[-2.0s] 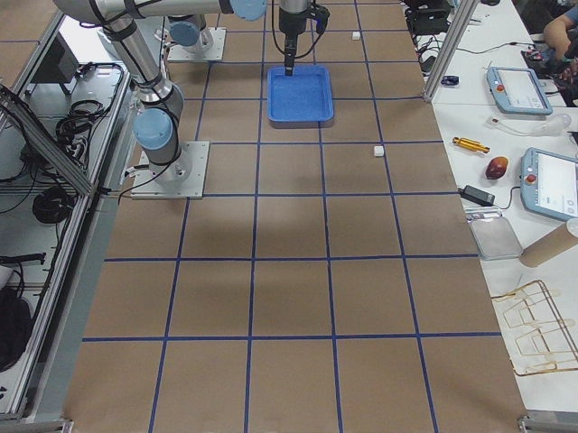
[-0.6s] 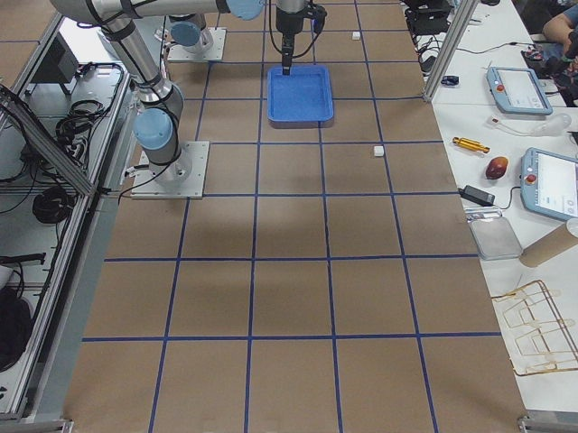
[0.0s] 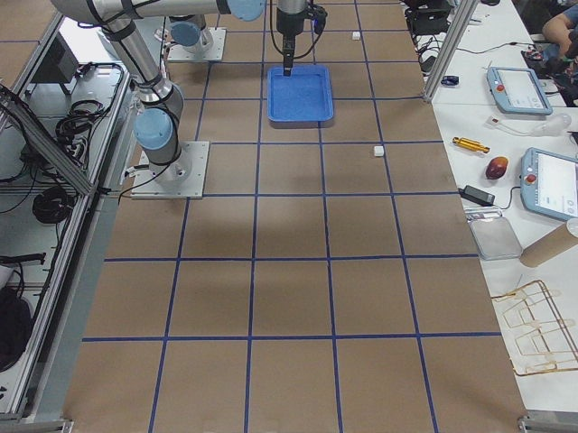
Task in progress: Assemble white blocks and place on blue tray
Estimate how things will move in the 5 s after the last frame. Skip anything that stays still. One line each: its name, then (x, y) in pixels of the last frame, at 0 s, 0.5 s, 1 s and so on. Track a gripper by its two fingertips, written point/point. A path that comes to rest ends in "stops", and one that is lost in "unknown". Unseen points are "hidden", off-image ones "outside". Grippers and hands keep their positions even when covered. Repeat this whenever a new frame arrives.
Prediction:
robot's left gripper: outside outside outside outside outside/(341, 5) (342, 10)/(346, 20) (349, 21)/(351, 32) (355, 27)/(357, 37) (354, 32)/(356, 42) stops
robot's right gripper: (288, 58)/(287, 76) (288, 60)/(287, 77) (288, 59)/(288, 77) (288, 59)/(288, 77) (291, 60)/(292, 77) (316, 70)/(324, 90) (344, 99)/(361, 115) (358, 119)/(379, 132) (365, 134)/(386, 146) (368, 142)/(391, 147) (371, 143)/(394, 149)

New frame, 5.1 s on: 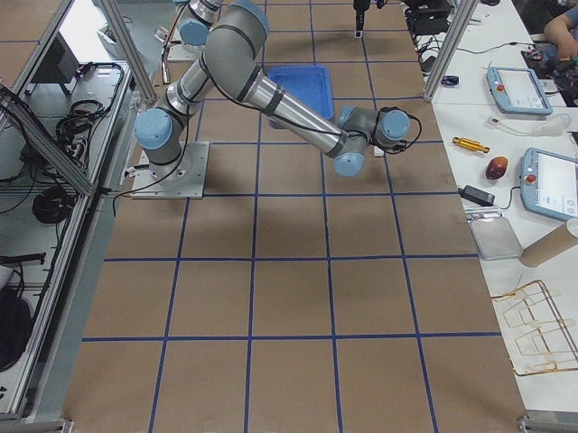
white block: (359, 34) (350, 39) (341, 44) (332, 52) (318, 72) (308, 82) (305, 84) (303, 85) hidden hidden hidden
robot's left gripper: (358, 34)/(358, 38) (358, 30)/(359, 34) (349, 37)/(350, 41) (331, 50)/(333, 54) (316, 70)/(318, 75) (306, 80)/(308, 85) (304, 83)/(304, 88) (302, 86)/(303, 91) (301, 85)/(302, 93) (303, 78)/(305, 91) (310, 68)/(312, 80)
robot's right gripper: (371, 144)/(394, 149) (369, 150)/(392, 155) (366, 150)/(388, 153) (369, 153)/(391, 155) (369, 153)/(391, 155) (369, 152)/(390, 154) (373, 153)/(385, 154) (376, 146)/(385, 147) (369, 124)/(378, 125) (346, 109)/(355, 110) (324, 101)/(332, 102)

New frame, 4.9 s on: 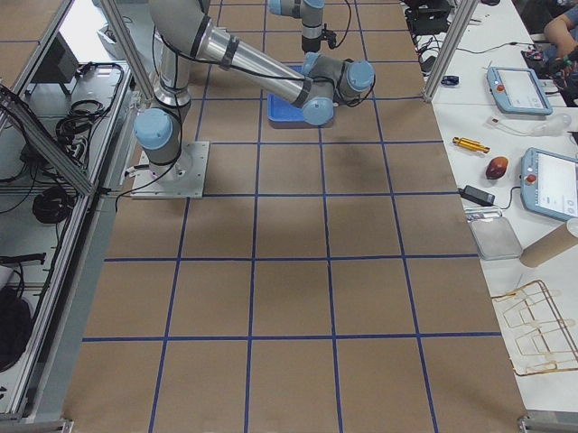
robot's left gripper: (309, 69)/(312, 81) (306, 73)/(308, 82) (304, 78)/(304, 82) (303, 82)/(303, 83) stops
robot's right gripper: (330, 103)/(339, 104) (312, 98)/(321, 99) (303, 96)/(311, 97) (300, 98)/(309, 98) stops

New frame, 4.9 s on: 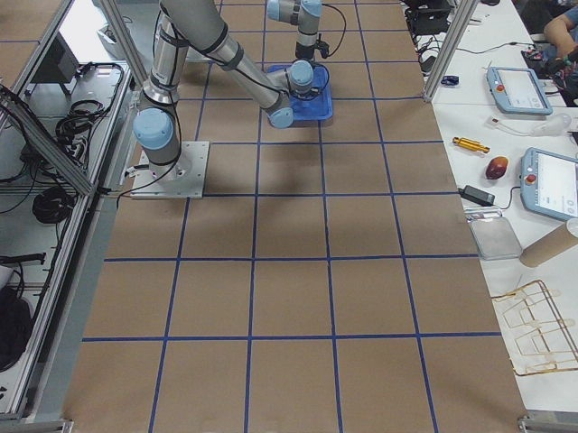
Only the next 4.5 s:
robot's left gripper: (300, 85)/(301, 86) (300, 85)/(301, 86) (301, 85)/(301, 86) (305, 79)/(305, 81) (310, 61)/(311, 62) (312, 24)/(313, 26) outside/(314, 0) outside outside outside
robot's right gripper: (299, 96)/(306, 96) (294, 94)/(312, 96) (297, 92)/(317, 94) (307, 87)/(327, 91) (320, 75)/(339, 88) (324, 79)/(334, 97) (307, 70)/(306, 89) (303, 67)/(300, 86) (299, 67)/(295, 85) (300, 67)/(294, 84)

